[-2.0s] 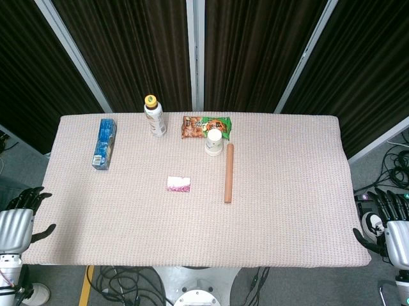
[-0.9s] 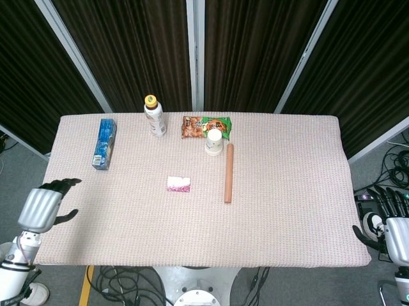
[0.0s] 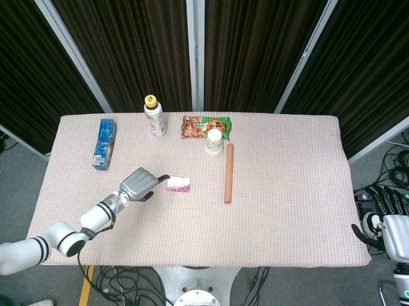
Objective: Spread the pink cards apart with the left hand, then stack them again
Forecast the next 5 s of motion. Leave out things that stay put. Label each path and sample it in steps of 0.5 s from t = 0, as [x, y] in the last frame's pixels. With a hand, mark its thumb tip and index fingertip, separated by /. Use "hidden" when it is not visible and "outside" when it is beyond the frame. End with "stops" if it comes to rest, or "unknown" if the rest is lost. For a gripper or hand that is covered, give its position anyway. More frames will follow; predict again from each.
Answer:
pink patterned card: [178, 184] [178, 184] [178, 188] [176, 196] [174, 205] stops
pink patterned card: hidden hidden hidden [179, 185] [178, 186] [178, 186] [174, 187] [166, 188] [166, 188] [162, 187] [146, 185]
left robot hand: [153, 193]/[169, 177] [164, 193]/[179, 179] [164, 197]/[179, 186] [160, 207]/[177, 194] [159, 215]/[176, 203] [167, 202]/[184, 187] [163, 204]/[180, 191] [148, 202]/[163, 192] [164, 206]/[179, 189] [157, 208]/[171, 192] [144, 205]/[158, 189]
right robot hand: [352, 224]/[365, 188] [355, 224]/[369, 189] [357, 225]/[371, 189] [357, 226]/[371, 189] [358, 227]/[372, 191] [362, 227]/[376, 191] stops

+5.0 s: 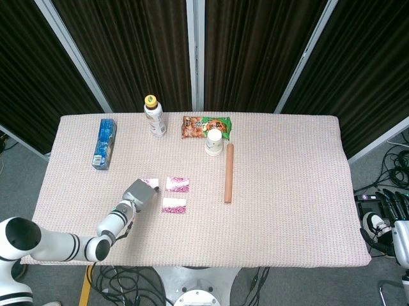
pink patterned card: [178, 184] [178, 184] [178, 184] [178, 184] [177, 185] [177, 188] [175, 195] [174, 205] stops
left robot hand: [144, 205]/[158, 189] [158, 197]/[171, 177] [171, 194]/[178, 174] [175, 194]/[181, 175] [175, 194]/[181, 177] [174, 196]/[180, 179] [170, 203]/[178, 187] [170, 214]/[176, 196] [170, 214]/[176, 197] [172, 215]/[177, 198] [166, 207]/[172, 187]
right robot hand: [360, 229]/[375, 193] [363, 228]/[378, 192] [362, 227]/[377, 191] [367, 228]/[383, 192] [369, 228]/[385, 193] [368, 228]/[384, 192] [363, 227]/[377, 191] stops

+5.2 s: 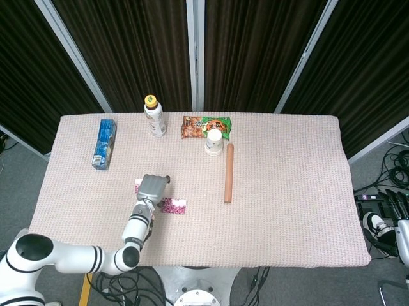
pink patterned card: [146, 185] [146, 185] [146, 186] [148, 187] [163, 195] [174, 202] stops
left robot hand: [162, 203]/[169, 181] [148, 196]/[152, 176] [146, 196]/[149, 177] [147, 195]/[151, 178] [160, 203]/[165, 187] [171, 211]/[177, 194] [172, 213]/[178, 196] [172, 214]/[178, 197] [172, 214]/[178, 198] [173, 211]/[180, 188] [146, 182]/[149, 157]

